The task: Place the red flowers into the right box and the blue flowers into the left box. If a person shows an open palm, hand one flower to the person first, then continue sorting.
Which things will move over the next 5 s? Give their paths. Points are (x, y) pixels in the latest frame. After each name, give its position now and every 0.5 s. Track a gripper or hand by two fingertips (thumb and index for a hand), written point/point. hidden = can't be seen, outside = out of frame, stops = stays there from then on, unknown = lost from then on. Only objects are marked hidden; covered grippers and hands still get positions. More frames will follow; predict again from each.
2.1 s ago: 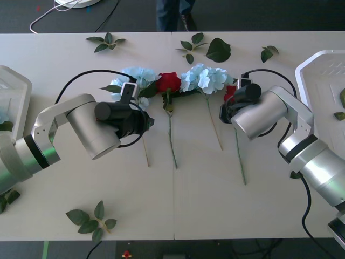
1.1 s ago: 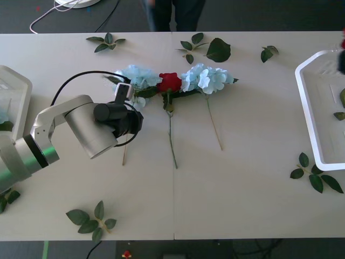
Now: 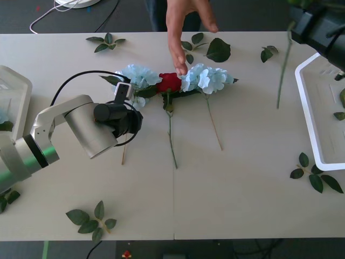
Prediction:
red rose: (291, 37) (260, 28) (230, 19) (208, 12) (201, 8) hidden hidden hidden hidden hidden hidden
blue hydrangea: (133, 104) (133, 104) (133, 104) (133, 104) (133, 104) (120, 92) (60, 37) hidden hidden hidden hidden
human hand: (216, 31)/(183, 69) (214, 31)/(198, 61) (213, 32)/(214, 53) (209, 30)/(220, 45) (202, 23)/(214, 38) outside outside outside outside outside outside
robot's left gripper: (131, 117)/(131, 117) (131, 117)/(131, 117) (131, 117)/(131, 117) (131, 117)/(131, 117) (131, 118)/(131, 118) (129, 111)/(129, 111) (70, 61)/(70, 61) outside outside outside outside
robot's right gripper: (291, 6)/(291, 6) outside outside outside outside (213, 41)/(240, 34) (235, 91)/(264, 91) (209, 101)/(236, 98) (195, 104)/(221, 100) (200, 107)/(220, 102) (208, 104)/(208, 104)

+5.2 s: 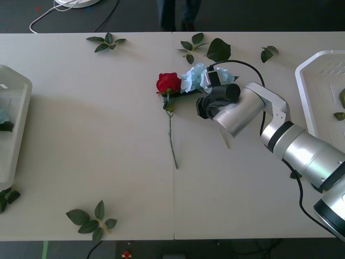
blue hydrangea: (209, 97) (216, 74) (226, 47) (214, 24) (203, 4) (199, 3) (195, 3) hidden hidden hidden hidden
human hand: outside outside (182, 3)/(148, 51) (171, 25)/(159, 57) (163, 41)/(170, 60) (175, 31)/(181, 47) (187, 21)/(191, 34) outside outside outside outside
robot's left gripper: outside outside outside outside outside outside outside outside outside outside (17, 59)/outside
robot's right gripper: (208, 104)/(208, 104) (200, 86)/(200, 86) (223, 59)/(223, 59) (208, 10)/(208, 10) outside outside outside outside (188, 28)/(217, 20) (208, 70)/(238, 64) (250, 81)/(278, 74)

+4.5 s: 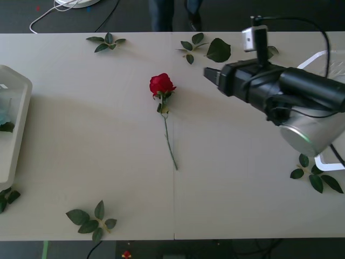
red rose: (164, 115) (164, 115) (164, 115) (164, 115) (164, 115) (164, 115) (164, 114) (162, 112) (160, 109) (157, 81) (156, 57)
robot's left gripper: outside (17, 59)/outside (113, 64)/(79, 69) (166, 99)/(136, 105) (180, 106)/(151, 111) (176, 117)/(148, 123) (175, 119)/(149, 124) (163, 118)/(158, 119) (160, 108)/(160, 108) (172, 62)/(172, 62) (157, 63)/(157, 64)
robot's right gripper: (208, 70)/(238, 64) (250, 81)/(278, 74) (282, 104)/(306, 89) (292, 125)/(312, 91) (297, 126)/(317, 89) stops

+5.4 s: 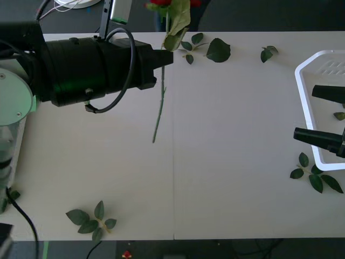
red rose: (167, 52) (181, 41) (191, 33) (188, 39) (188, 39) (188, 39) (188, 39) (188, 38) (188, 37) (204, 29) (238, 16)
human hand: outside outside (173, 14)/(149, 31) (179, 16)/(154, 38) (179, 12)/(154, 37) (177, 14)/(150, 37) (176, 14)/(148, 37) (175, 13)/(147, 36) (176, 9)/(147, 33) (179, 4)/(148, 29) (183, 2)/(151, 24)
robot's left gripper: (171, 55)/(171, 55) (197, 37)/(197, 37) (198, 13)/(198, 13) (193, 23)/(192, 22) (193, 23)/(192, 22) (193, 22)/(192, 22) (193, 22)/(192, 22) (192, 22)/(192, 22) (199, 24)/(186, 18) (206, 27)/(181, 16) (206, 28)/(182, 17)
robot's right gripper: (296, 130)/(312, 92) (289, 121)/(291, 90) (266, 103)/(263, 78) (236, 102)/(231, 79) (207, 103)/(205, 83) (181, 104)/(184, 85) (169, 100)/(173, 87) (170, 92)/(171, 92) (171, 91)/(171, 90) (174, 84)/(174, 84) (231, 44)/(232, 44)

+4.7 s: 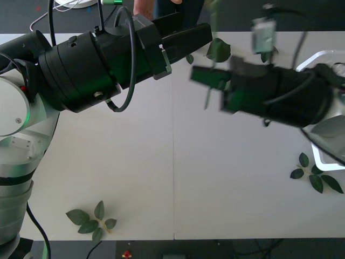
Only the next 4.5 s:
red rose: (214, 24) (253, 11) (224, 3) (213, 2) (204, 2) (197, 2) hidden hidden hidden hidden
human hand: (179, 3)/(148, 28) (187, 2)/(153, 22) (221, 3)/(218, 17) (212, 1)/(214, 10) outside outside outside outside outside outside
robot's left gripper: (206, 27)/(181, 16) (207, 29)/(183, 17) (207, 29)/(183, 18) (207, 29)/(183, 18) (207, 29)/(183, 18) (207, 29)/(183, 18) (206, 36)/(183, 25) (161, 81)/(146, 61) (108, 105)/(97, 82) (88, 120)/(81, 91)
robot's right gripper: (196, 66)/(196, 65) (231, 39)/(232, 39) (207, 18)/(207, 18) (196, 15)/(197, 14) (184, 22)/(209, 6) (181, 27)/(205, 11) (244, 55)/(253, 33) (319, 84)/(307, 60) outside/(324, 82) (339, 125)/(319, 94)

